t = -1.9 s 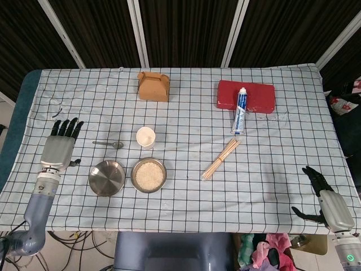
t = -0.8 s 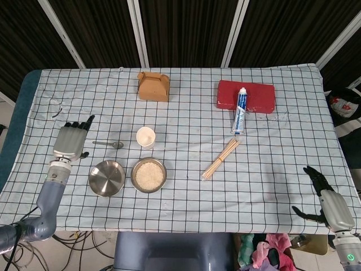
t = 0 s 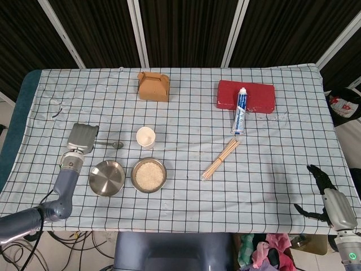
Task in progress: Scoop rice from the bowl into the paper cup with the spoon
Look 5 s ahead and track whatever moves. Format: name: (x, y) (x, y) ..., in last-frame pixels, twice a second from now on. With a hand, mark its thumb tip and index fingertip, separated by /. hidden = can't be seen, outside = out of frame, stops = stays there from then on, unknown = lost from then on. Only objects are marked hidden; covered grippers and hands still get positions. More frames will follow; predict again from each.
small metal spoon: (109, 144) (109, 144) (109, 144) (109, 144) (110, 144) (110, 144) (117, 140) (130, 140) (147, 152) (149, 155) (148, 158)
left robot hand: (93, 143)/(96, 135) (95, 143)/(98, 137) (100, 144)/(103, 139) (101, 144)/(104, 141) (101, 144)/(104, 140) (102, 143)/(106, 139) (109, 137)/(114, 132) (125, 135)/(131, 130) (142, 144)/(147, 139) (145, 149)/(151, 144) (144, 154)/(151, 149)

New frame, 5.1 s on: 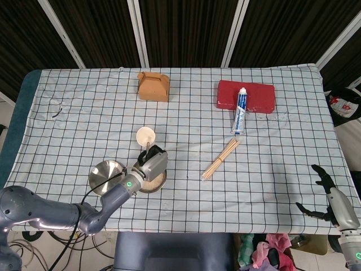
small metal spoon: (148, 159) (145, 157) (147, 161) (147, 167) (145, 168) (144, 168) (143, 169) stops
left robot hand: (144, 155)/(151, 150) (142, 154)/(148, 148) (144, 160)/(150, 154) (144, 166)/(150, 160) (141, 165)/(146, 159) (137, 162)/(143, 158) (135, 161)/(141, 158) (134, 162)/(141, 158) (133, 163)/(139, 157) (132, 164)/(138, 157) (130, 164)/(135, 156)

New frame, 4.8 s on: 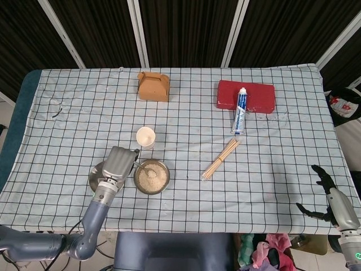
small metal spoon: (142, 167) (140, 166) (139, 164) (140, 156) (140, 141) (136, 130) (135, 129) (139, 130) (143, 130) (140, 132) (129, 142)
left robot hand: (131, 164)/(136, 157) (129, 163)/(133, 156) (127, 162)/(131, 154) (128, 154)/(131, 146) (128, 139)/(131, 131) (124, 129)/(126, 121) (125, 126)/(129, 119) (133, 124)/(140, 120) (138, 121)/(145, 117) (134, 123)/(142, 119) (120, 138)/(126, 132)

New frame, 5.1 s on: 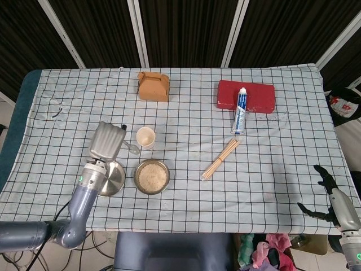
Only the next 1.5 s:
small metal spoon: (126, 144) (100, 172) (102, 177) (103, 178)
left robot hand: (117, 141)/(122, 135) (90, 170)/(94, 163) (88, 178)/(91, 164) (84, 181)/(90, 145)

